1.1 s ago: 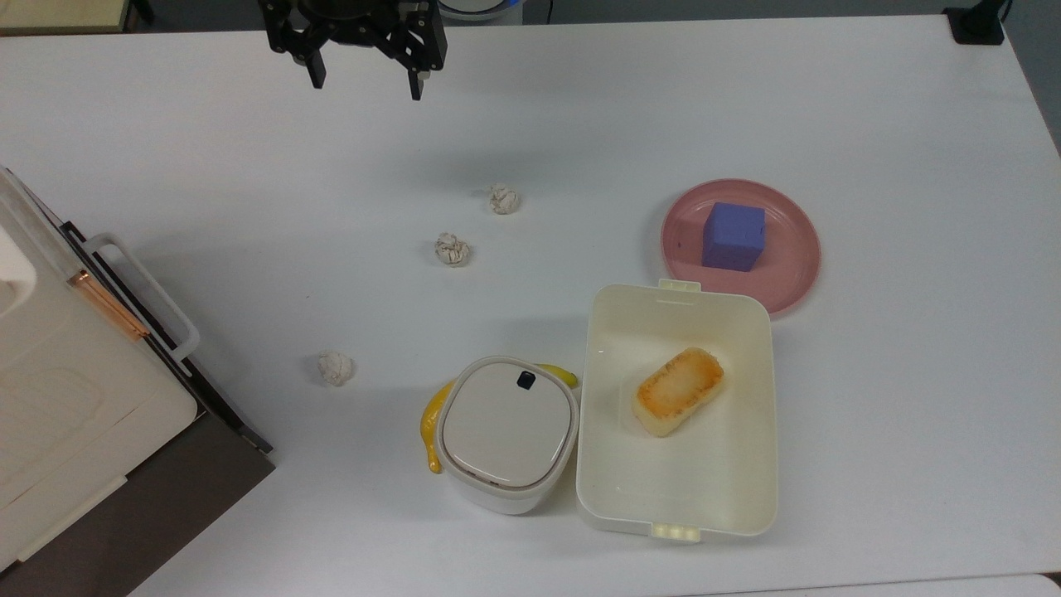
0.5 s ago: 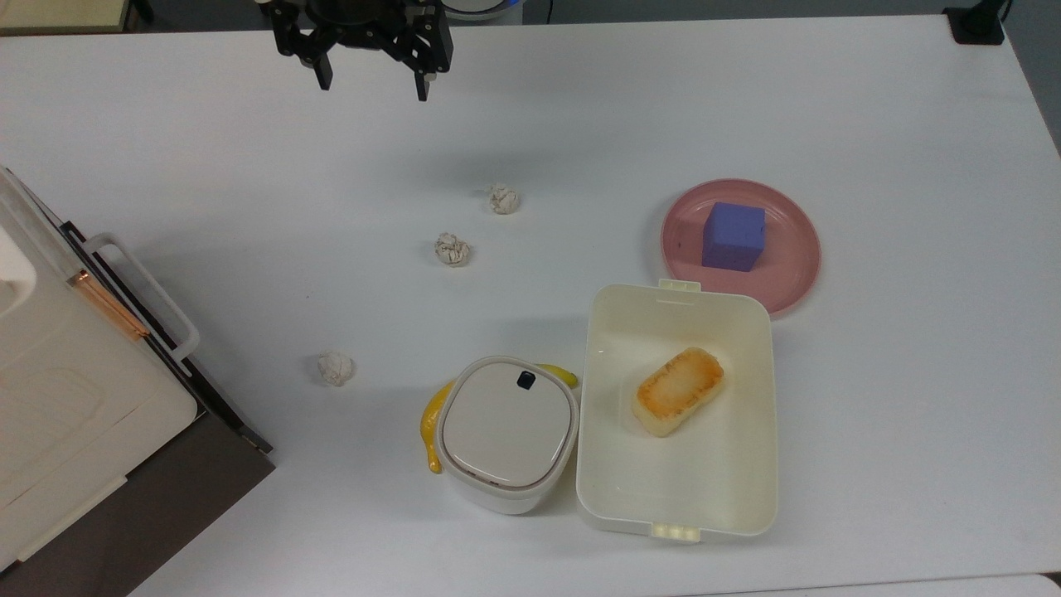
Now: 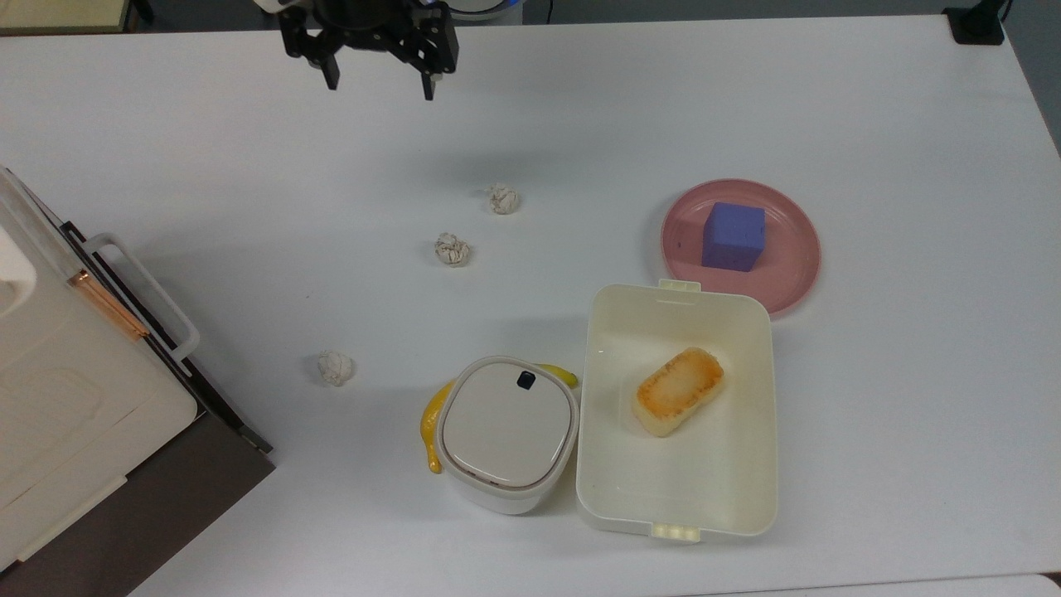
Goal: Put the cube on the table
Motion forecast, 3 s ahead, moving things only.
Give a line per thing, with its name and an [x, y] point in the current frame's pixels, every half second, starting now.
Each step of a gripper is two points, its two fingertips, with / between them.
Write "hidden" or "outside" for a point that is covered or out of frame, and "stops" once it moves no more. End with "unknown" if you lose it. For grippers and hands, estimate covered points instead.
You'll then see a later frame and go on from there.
purple cube: [733, 235] [733, 235] [733, 235] [734, 236] [737, 239] [649, 240] [532, 256]
black robot gripper: [333, 88]/[429, 100] [466, 145]/[555, 147] [618, 193]/[702, 198] [685, 216]/[764, 222] [707, 245]/[775, 249] [619, 245]/[678, 243] [489, 243]/[564, 247]

